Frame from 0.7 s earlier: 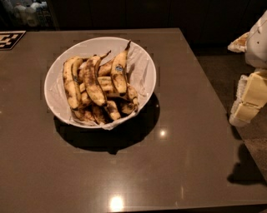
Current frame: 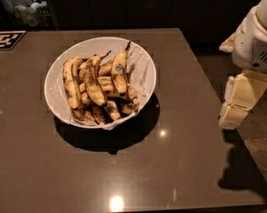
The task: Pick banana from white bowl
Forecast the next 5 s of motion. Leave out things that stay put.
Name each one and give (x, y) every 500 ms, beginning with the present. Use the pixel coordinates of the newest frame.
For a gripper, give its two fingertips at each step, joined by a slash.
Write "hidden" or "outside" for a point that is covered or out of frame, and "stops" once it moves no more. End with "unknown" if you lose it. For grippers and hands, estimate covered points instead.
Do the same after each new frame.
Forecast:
robot gripper: (225, 126)/(220, 49) (215, 129)/(212, 46) (199, 120)/(204, 44) (181, 105)/(196, 42) (168, 99)/(188, 39) (160, 98)/(182, 38) (154, 99)/(177, 39) (144, 102)/(169, 42) (119, 115)/(147, 51) (112, 113)/(147, 51) (94, 111)/(143, 53)

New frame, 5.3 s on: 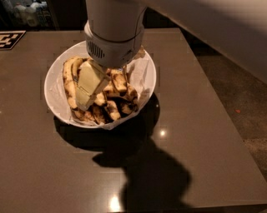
ripe banana with blue sticker: (120, 71) (120, 71) (120, 71) (120, 71) (120, 71) (118, 71) (114, 72) (114, 70) (118, 67) (121, 61) (134, 62)
long-stemmed spotted banana: (73, 82) (73, 82) (73, 82) (73, 82) (73, 82) (73, 82) (68, 82) (63, 83) stops
robot gripper: (82, 109)/(141, 55) (80, 100)/(141, 52) (78, 92)/(139, 50) (91, 85)/(138, 54) (108, 78)/(138, 60) (107, 84)/(138, 65) (106, 90)/(133, 73) (109, 89)/(131, 75) (116, 82)/(131, 70) (119, 80)/(134, 65) (131, 80)/(146, 65)

